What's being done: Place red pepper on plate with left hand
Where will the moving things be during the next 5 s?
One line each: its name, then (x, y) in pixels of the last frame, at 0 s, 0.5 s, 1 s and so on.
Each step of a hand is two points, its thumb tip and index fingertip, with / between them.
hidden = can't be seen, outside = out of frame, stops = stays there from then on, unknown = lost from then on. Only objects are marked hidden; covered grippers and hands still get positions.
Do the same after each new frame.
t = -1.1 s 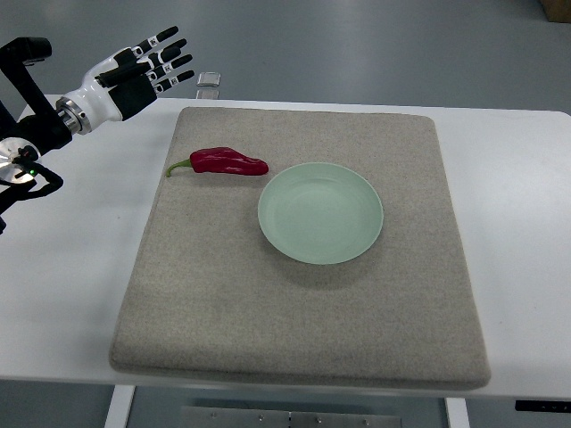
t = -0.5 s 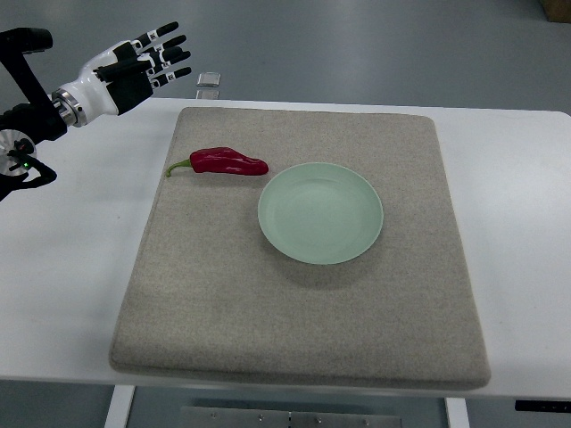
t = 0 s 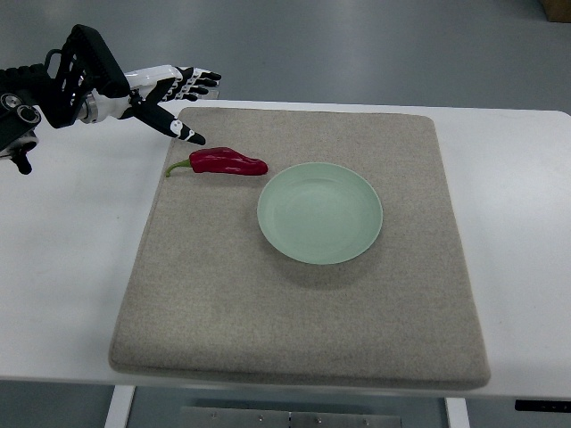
red pepper: (223, 161) (223, 161) (223, 161) (223, 163) (223, 164) (226, 151) (249, 117) (285, 122) (308, 185) (310, 192) (312, 194)
black and white robot hand: (204, 142)/(220, 77) (211, 161)/(231, 99) (219, 180)/(242, 122) (220, 176)/(240, 136) (222, 173)/(238, 150) (226, 159)/(240, 142) (247, 126)/(263, 107) (281, 131)/(299, 110) (302, 192)/(322, 175) (284, 160)/(297, 127) (262, 112)/(265, 59)

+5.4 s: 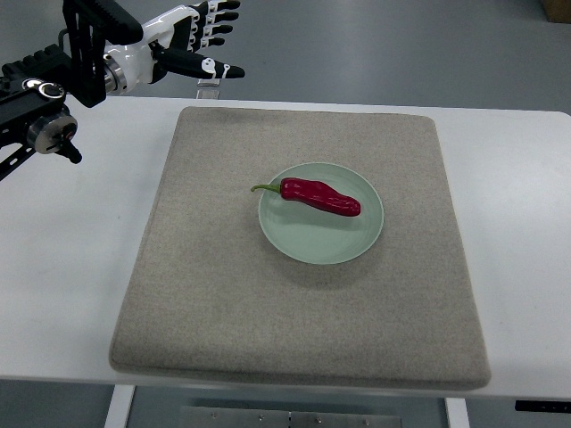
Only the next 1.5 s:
black and white robot hand: (244, 73)/(239, 4) (187, 38)/(177, 6) (174, 33)/(165, 20) (175, 44)/(166, 31)

